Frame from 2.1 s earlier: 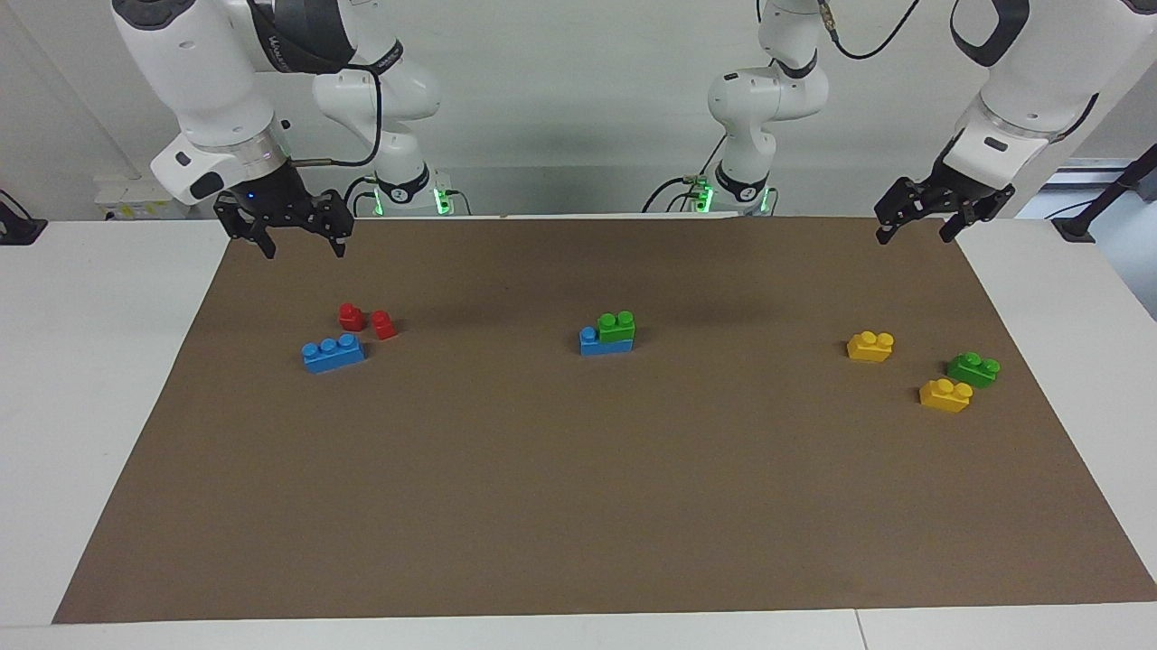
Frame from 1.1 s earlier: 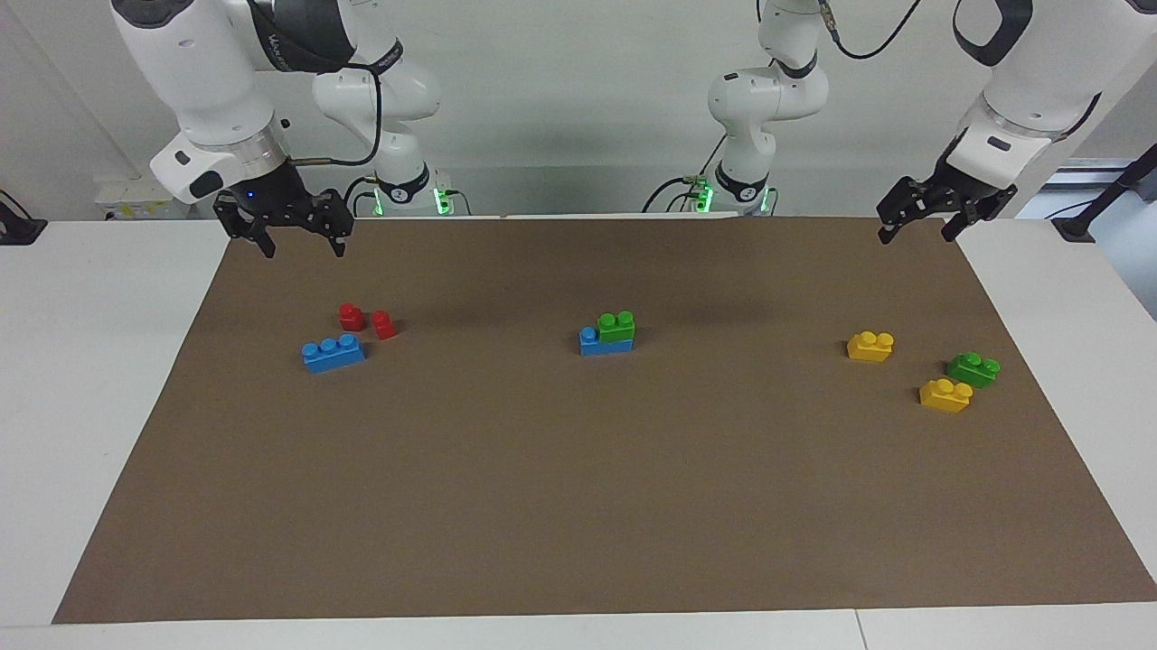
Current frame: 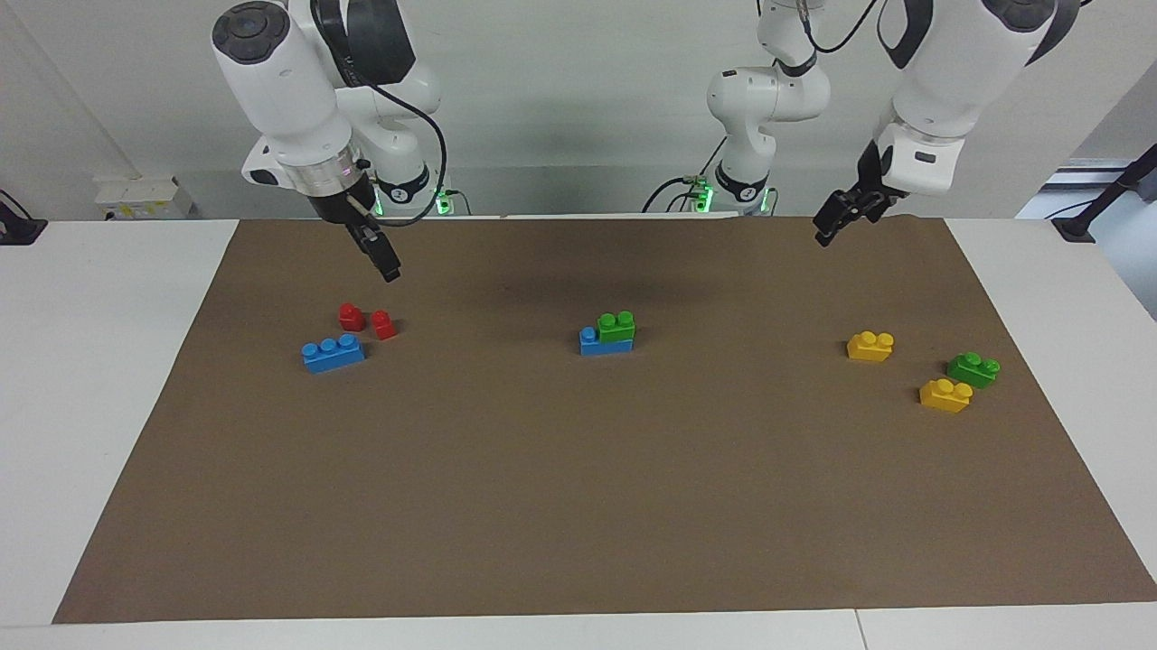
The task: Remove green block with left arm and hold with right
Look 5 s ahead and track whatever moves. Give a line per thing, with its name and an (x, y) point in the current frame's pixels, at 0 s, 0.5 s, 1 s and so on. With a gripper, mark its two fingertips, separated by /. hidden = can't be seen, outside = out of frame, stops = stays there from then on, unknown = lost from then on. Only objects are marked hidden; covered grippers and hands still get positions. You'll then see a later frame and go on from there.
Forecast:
robot's left gripper: (828, 241)/(873, 219) (767, 256)/(791, 220) (724, 272)/(722, 232) (680, 289)/(666, 251) (662, 324)/(642, 286) (648, 330)/(628, 293) (642, 334)/(621, 299) (630, 338)/(611, 303) (629, 338)/(610, 302) (629, 337)/(611, 301) (627, 335)/(618, 317)
robot's right gripper: (362, 240)/(391, 276) (436, 256)/(443, 301) (495, 286)/(497, 330) (536, 299)/(540, 338) (549, 307)/(554, 345) (560, 320)/(565, 358) (577, 319)/(582, 356) (587, 322)/(592, 356) (587, 331)/(590, 356) stops

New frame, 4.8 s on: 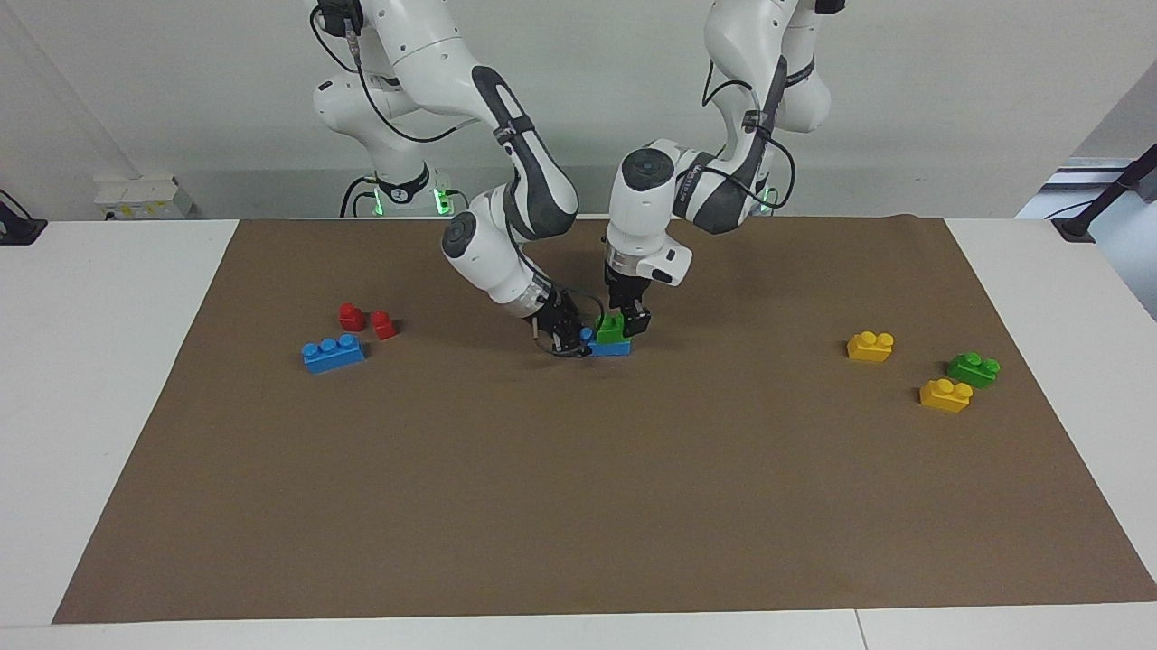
green block: (615, 327) (613, 327) (619, 322) (636, 309) (719, 321) (814, 331) (852, 350) (872, 374) (868, 399) stops
long blue block: (606, 341) (606, 341) (605, 342) (604, 345) (541, 350) (417, 371) (398, 392) (384, 402) stops
robot's left gripper: (628, 336)/(614, 308) (627, 334)/(620, 320) (628, 333)/(620, 319) (654, 312)/(645, 298) (738, 326)/(730, 311) (836, 338)/(831, 322) (875, 357)/(873, 342) (893, 385)/(892, 370) (887, 408)/(887, 393) (882, 417)/(885, 403) (875, 427)/(889, 392)
robot's right gripper: (587, 339)/(588, 353) (587, 339)/(588, 353) (588, 341)/(589, 355) (586, 342)/(587, 356) (523, 348)/(524, 365) (395, 370)/(393, 387) (382, 392)/(382, 409) (368, 401)/(366, 418) (375, 393)/(374, 419) (353, 347)/(354, 390) (308, 291)/(324, 328)

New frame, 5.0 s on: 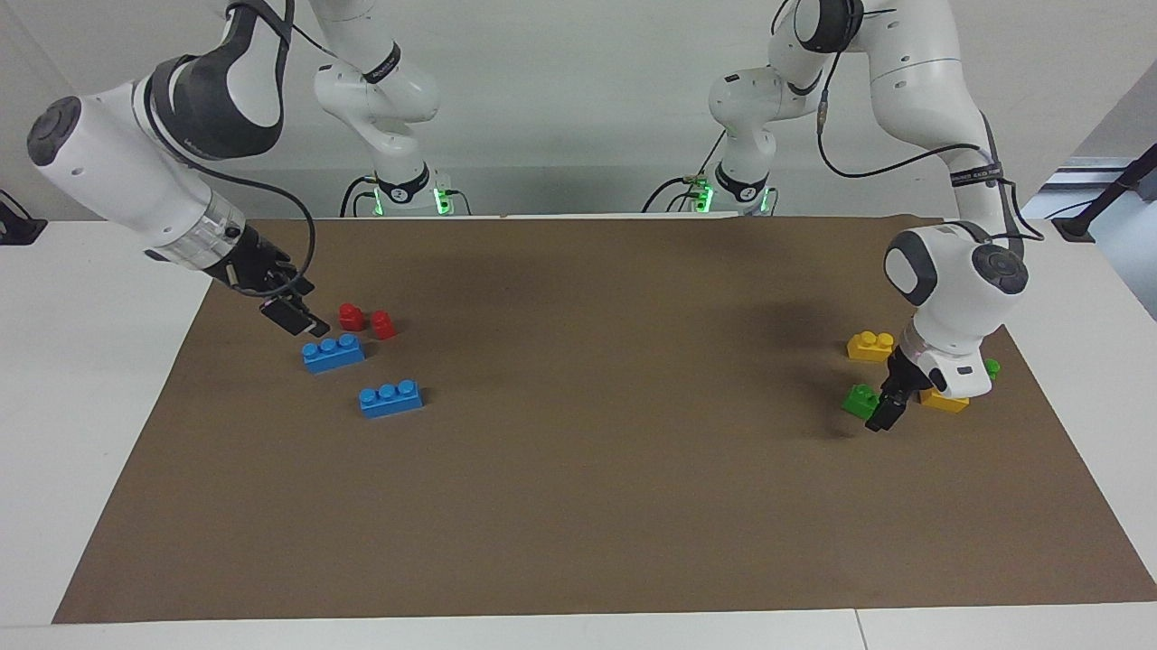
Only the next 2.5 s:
robot's left gripper: (875, 426)/(889, 392) (857, 402)/(885, 370) (864, 344)/(909, 323) (865, 246)/(921, 237) (875, 223)/(930, 216) (879, 216)/(938, 212)
robot's right gripper: (310, 292)/(324, 330) (280, 256)/(339, 265) (272, 266)/(335, 267) stops

